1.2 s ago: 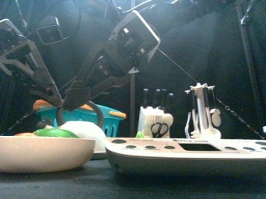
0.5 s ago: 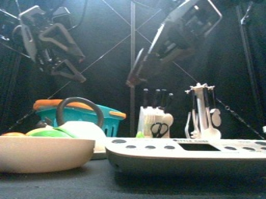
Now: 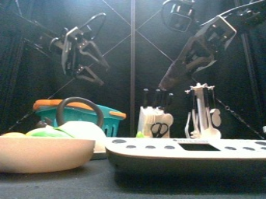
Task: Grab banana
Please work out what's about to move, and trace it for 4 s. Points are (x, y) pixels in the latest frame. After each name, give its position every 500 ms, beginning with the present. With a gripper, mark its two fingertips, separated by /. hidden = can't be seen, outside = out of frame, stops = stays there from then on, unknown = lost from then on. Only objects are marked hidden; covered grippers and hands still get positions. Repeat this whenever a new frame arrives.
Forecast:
yellow toy banana: hidden hidden hidden hidden hidden hidden hidden (93, 72) (101, 54)
left gripper: (108, 69)/(103, 84) (95, 101)/(86, 109) (89, 114)/(80, 119) (83, 127)/(73, 129) (79, 130)/(73, 131) (79, 121)/(75, 122) (82, 103)/(79, 104) (90, 76)/(88, 76) (98, 59)/(96, 59)
right gripper: (161, 89)/(159, 86) (172, 85)/(169, 83) (172, 86)/(170, 84) (172, 87)/(170, 85) (173, 91)/(171, 89) (174, 93)/(171, 90) (174, 93)/(171, 91) (175, 95)/(173, 92) (177, 98)/(174, 95)

